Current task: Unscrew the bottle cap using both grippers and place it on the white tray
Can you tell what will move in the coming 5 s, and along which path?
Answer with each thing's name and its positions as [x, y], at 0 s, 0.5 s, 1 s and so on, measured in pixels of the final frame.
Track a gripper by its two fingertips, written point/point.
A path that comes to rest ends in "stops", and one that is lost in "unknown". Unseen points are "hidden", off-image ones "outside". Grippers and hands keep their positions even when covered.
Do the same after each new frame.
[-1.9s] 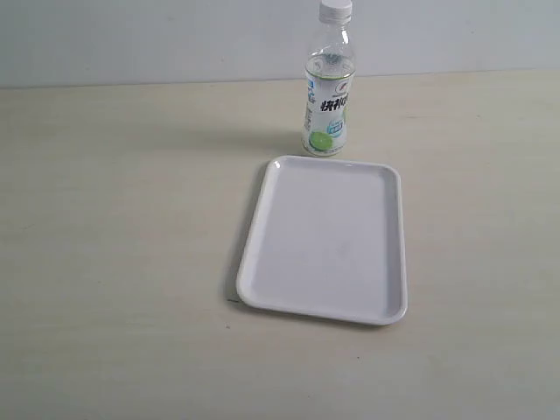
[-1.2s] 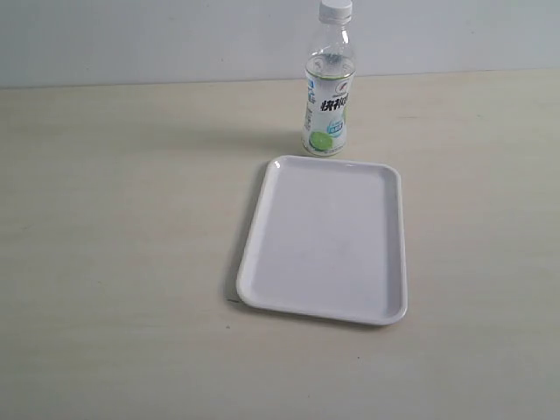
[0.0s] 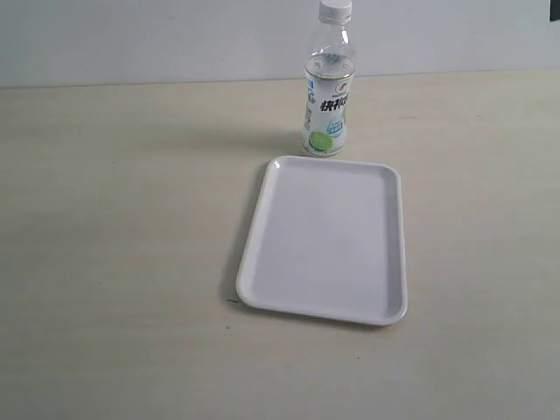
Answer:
robot's right gripper: outside [529, 123]/[529, 123] [437, 135]/[442, 133] [525, 157]/[526, 157] [504, 120]/[504, 120] [429, 161]/[451, 152] [391, 154]/[432, 131] [327, 123]/[371, 96] [329, 124]/[373, 107] [319, 103]/[363, 81] [315, 121]/[361, 99]

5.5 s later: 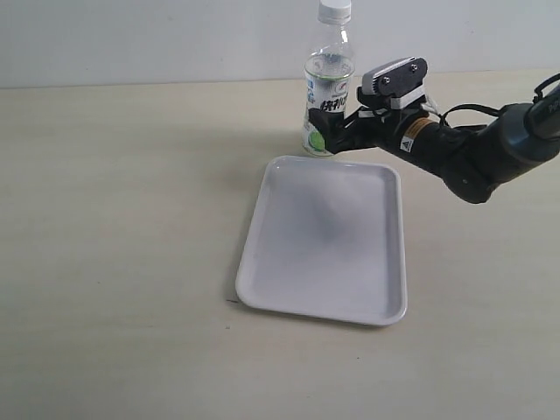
clear plastic bottle with white cap: [329, 85] [329, 85] [329, 85] [329, 85] [329, 85] [331, 84] [336, 81] [339, 52] [353, 30] [393, 61] [360, 47]
robot's right gripper: [311, 115]/[357, 93] [293, 110]/[338, 87] [301, 107]/[348, 89] [295, 110]/[341, 90] [295, 115]/[338, 95] [303, 109]/[335, 96] [306, 106]/[338, 95] [313, 79]/[347, 69] [333, 53]/[368, 42] [362, 93]/[398, 76] [337, 81]/[363, 59]

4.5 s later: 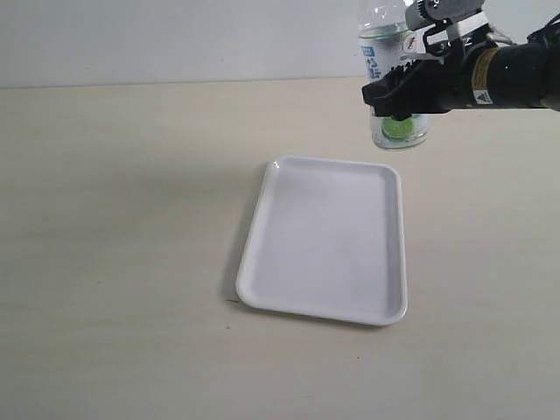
clear plastic bottle with white cap: [393, 61] [360, 47] [349, 52] [351, 57] [352, 62] [353, 62] [352, 63] [349, 67] [345, 72] stops
robot's right gripper: [362, 93]/[398, 76] [337, 81]/[363, 59] [328, 87]/[353, 69] [331, 85]/[357, 67] [331, 94]/[357, 75] [331, 95]/[357, 76] [332, 94]/[357, 75] [333, 104]/[355, 79] [331, 106]/[351, 80] stops

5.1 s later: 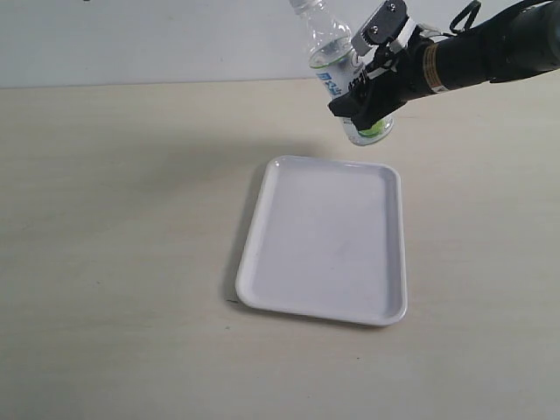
clear plastic bottle with white cap: [343, 73] [342, 73] [341, 73] [342, 75] [341, 78] [342, 87] stops
robot's left gripper: outside [163, 18]/[164, 18] outside outside outside outside outside/[268, 17] outside/[284, 35] [301, 19]/[303, 56] [297, 24]/[300, 61] [293, 30]/[298, 66]
robot's right gripper: [330, 108]/[350, 80] [330, 108]/[349, 79] [332, 110]/[348, 78] [336, 110]/[351, 76] [338, 111]/[350, 75] [339, 122]/[351, 87] stops

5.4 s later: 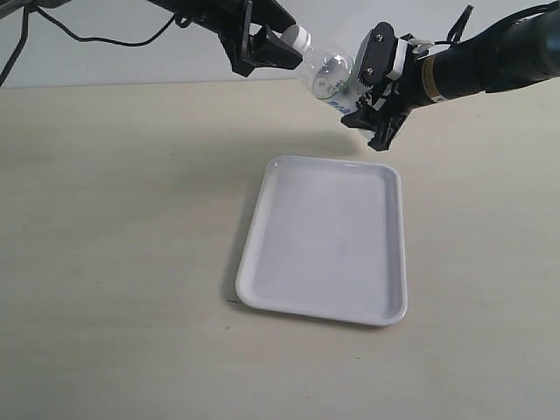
robot's left gripper: [294, 28]/[300, 64] [295, 26]/[302, 61] [296, 27]/[302, 62] [297, 32]/[301, 59] [295, 36]/[303, 57] [290, 44]/[308, 46] [289, 44]/[310, 42] [285, 41]/[316, 38] outside/[314, 3] outside/[295, 15] outside/[287, 25]

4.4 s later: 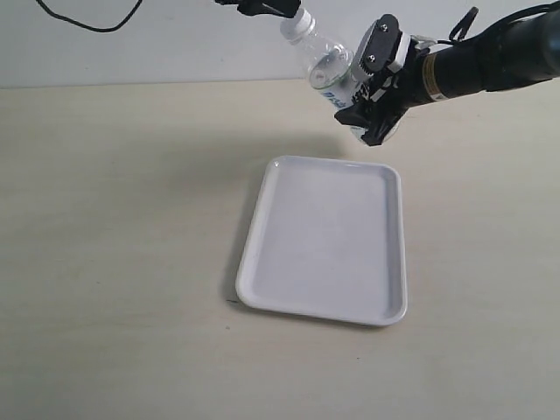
clear plastic bottle with white cap: [341, 79] [343, 89] stops
robot's left gripper: outside/[298, 12] outside/[289, 22] outside/[287, 26] outside/[290, 40] outside/[289, 41] [292, 4]/[293, 53] [299, 4]/[301, 54] [301, 20]/[303, 66] [304, 32]/[306, 74] [313, 30]/[315, 60] [310, 33]/[319, 55]
robot's right gripper: [338, 117]/[352, 83] [336, 125]/[350, 94] stops

